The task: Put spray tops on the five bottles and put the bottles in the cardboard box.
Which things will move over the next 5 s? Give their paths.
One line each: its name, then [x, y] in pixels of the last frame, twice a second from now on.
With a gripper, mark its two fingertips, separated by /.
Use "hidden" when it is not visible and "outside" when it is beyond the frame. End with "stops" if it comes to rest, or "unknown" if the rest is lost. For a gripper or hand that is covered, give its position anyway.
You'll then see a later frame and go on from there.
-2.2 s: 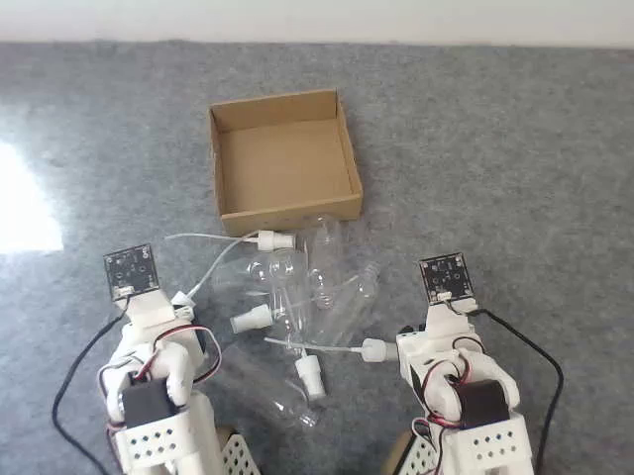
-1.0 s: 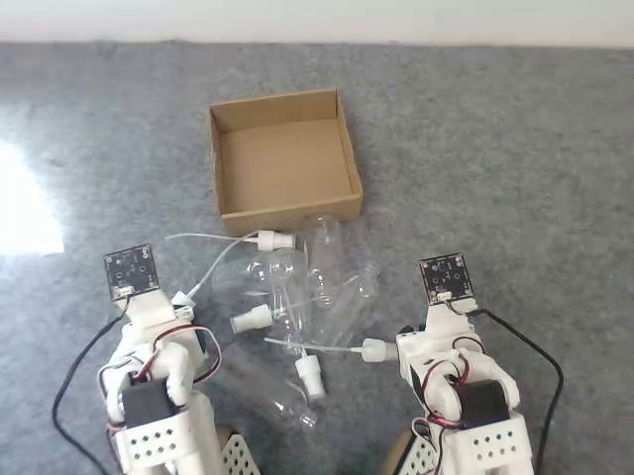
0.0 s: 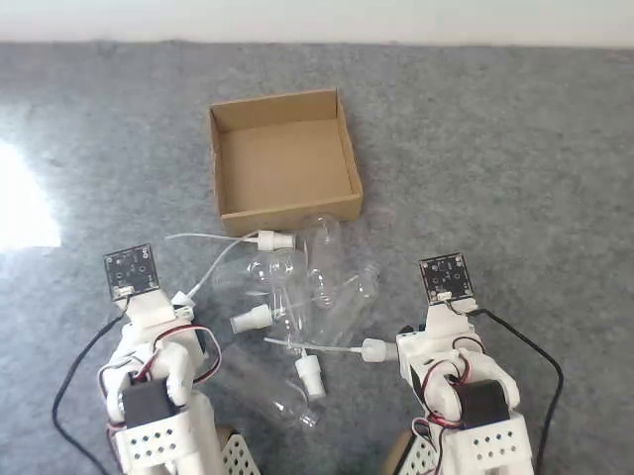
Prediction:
clear plastic bottle: [348, 310] [348, 310] [348, 310] [348, 310] [348, 310] [348, 310] [348, 310] [346, 310] [340, 311] [339, 324] [338, 336]
white spray top with tube: [363, 349] [363, 349] [363, 349] [363, 349] [363, 349] [363, 349] [363, 349] [362, 351] [359, 360] [362, 366] [365, 373]
left gripper: [166, 319]/[174, 317] [160, 295]/[169, 293] [157, 280]/[166, 278] stops
right gripper: [407, 328]/[420, 326] [408, 328]/[421, 326] [418, 310]/[429, 309] [436, 274]/[445, 275] [430, 267]/[442, 268] [397, 279]/[418, 281] [365, 292]/[395, 293] [342, 301]/[379, 302] [340, 293]/[377, 297] [348, 296]/[382, 296] [357, 299]/[387, 295]

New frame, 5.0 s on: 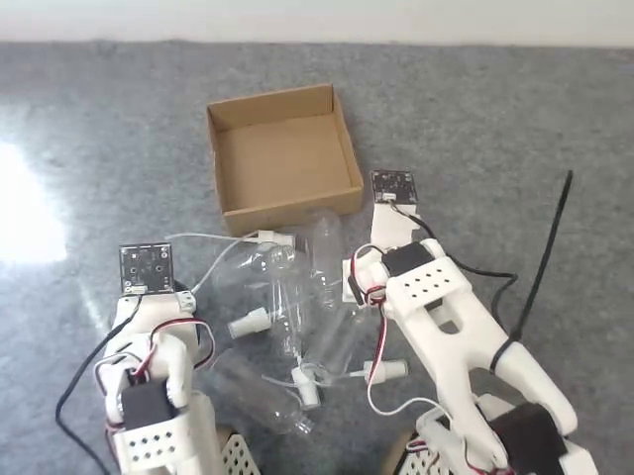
clear plastic bottle: [252, 266] [252, 266] [252, 266] [252, 266] [252, 266] [252, 266] [252, 266] [253, 268] [255, 270] [272, 264] [293, 256]
left gripper: [158, 281]/[168, 279] [158, 281]/[168, 279] [158, 281]/[168, 279] [152, 281]/[161, 279] [120, 285]/[130, 282] stops
right gripper: [357, 299]/[387, 295] [360, 302]/[391, 297] [367, 304]/[398, 299] [339, 288]/[375, 284] [291, 282]/[332, 273] [259, 271]/[300, 260] [245, 266]/[286, 257] [239, 265]/[281, 256] [234, 265]/[274, 256] [251, 260]/[292, 251] [273, 254]/[315, 245]

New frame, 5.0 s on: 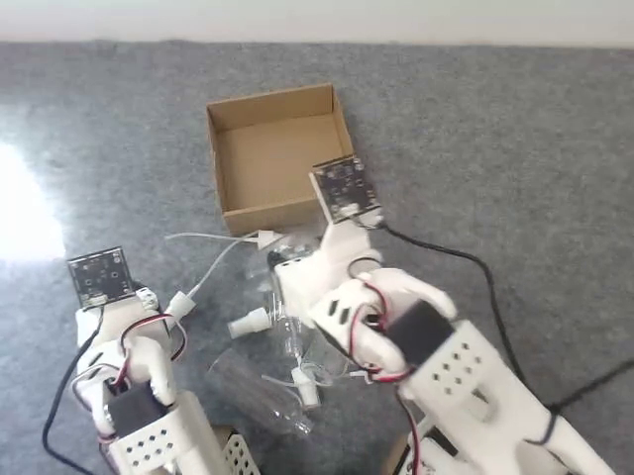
clear plastic bottle: [293, 256] [364, 241] [419, 234] hidden hidden hidden hidden hidden [409, 258] stops
right gripper: [273, 254]/[315, 245] [342, 235]/[385, 230] [398, 225]/[441, 221] [400, 237]/[441, 231] [396, 239]/[437, 232] [397, 242]/[442, 233] [388, 245]/[436, 237] [377, 247]/[426, 241] [384, 242]/[427, 239] stops

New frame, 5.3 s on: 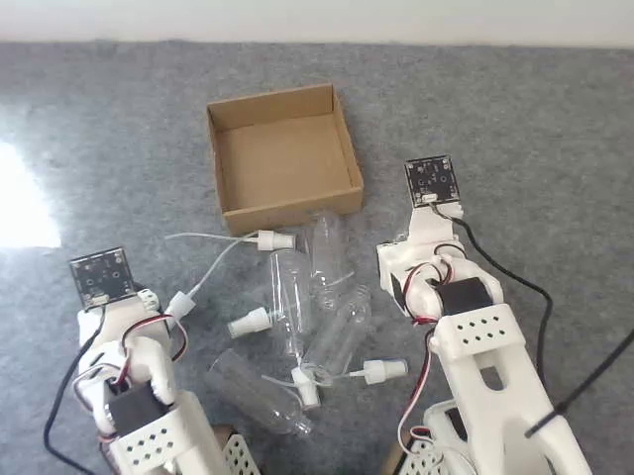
clear plastic bottle: [410, 257] [413, 250] [440, 246] [468, 245] [496, 244] [522, 241] [534, 237] [539, 237] [541, 237] [541, 237] [535, 235]
white spray top with tube: [365, 373] [365, 373] [365, 373] [365, 373] [365, 373] [365, 373] [365, 374] [366, 375] [364, 371] [344, 356] [285, 338]
left gripper: [122, 285]/[132, 282] [122, 285]/[132, 282] [115, 278]/[125, 275] [169, 283]/[178, 286] [222, 287]/[232, 296] [286, 299]/[297, 315] [352, 330]/[370, 356] [365, 347]/[379, 379] [372, 355]/[381, 381] [356, 343]/[366, 361] [295, 322]/[308, 336]
right gripper: [388, 244]/[429, 243] [387, 239]/[431, 238] [418, 233]/[460, 236] [446, 229]/[488, 235] [475, 226]/[516, 235] [501, 222]/[542, 234] [512, 219]/[554, 233] [517, 219]/[559, 233] [519, 219]/[561, 233] [519, 219]/[561, 233] [513, 217]/[555, 230]

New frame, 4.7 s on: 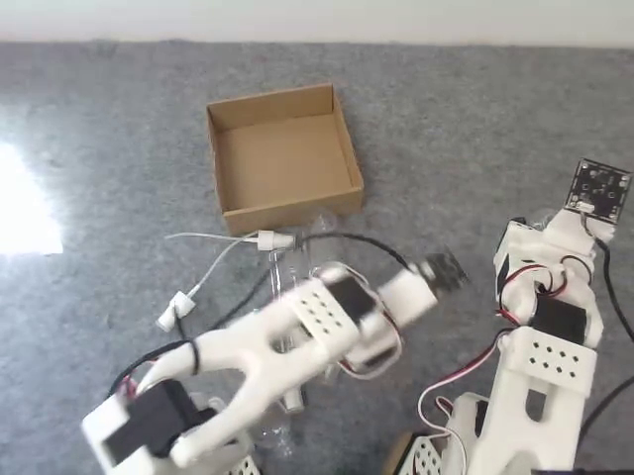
clear plastic bottle: [541, 237] [531, 233] [520, 230] [508, 228] [492, 226] [482, 225] stops
white spray top with tube: [332, 348] [254, 330] [176, 313] [129, 302] hidden hidden hidden [130, 342] stops
left gripper: [345, 334]/[356, 351] [262, 314]/[277, 327] [180, 293]/[198, 302] [128, 287]/[148, 293] [121, 304]/[141, 309] [118, 316]/[138, 320] [120, 321]/[140, 325] [124, 325]/[145, 329] [117, 322]/[143, 329] [102, 309]/[141, 317] [110, 316]/[148, 325]
right gripper: [519, 219]/[561, 233] [508, 216]/[550, 229] [498, 214]/[540, 225] [485, 212]/[527, 221] [468, 211]/[511, 218] [459, 211]/[501, 216] stops

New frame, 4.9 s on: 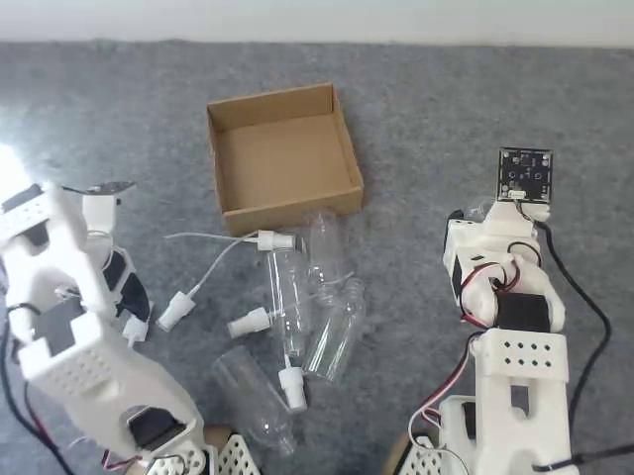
clear plastic bottle: [482, 225] [482, 225] [480, 225] [473, 229] [448, 240] [430, 237] [426, 235] [421, 213] [433, 208] [437, 200] [441, 213]
white spray top with tube: [130, 343] [129, 345] [114, 335] [92, 317] [75, 294] [65, 284] [64, 284] [69, 289] [68, 289] [68, 288] hidden
left gripper: [107, 313]/[146, 321] [120, 324]/[148, 333] [111, 314]/[133, 322] [90, 293]/[112, 299] [76, 281]/[97, 287] [66, 272]/[88, 277] [65, 272]/[87, 276] [70, 278]/[92, 283] [69, 278]/[91, 283] [69, 276]/[91, 281] [52, 262]/[74, 267]
right gripper: [459, 211]/[501, 216] [459, 211]/[501, 216] [457, 211]/[499, 216] [449, 215]/[491, 218] [424, 232]/[466, 229] [404, 227]/[446, 221] [401, 225]/[443, 219] [397, 206]/[438, 200] [410, 200]/[450, 197] [414, 190]/[454, 189] [418, 205]/[459, 203]

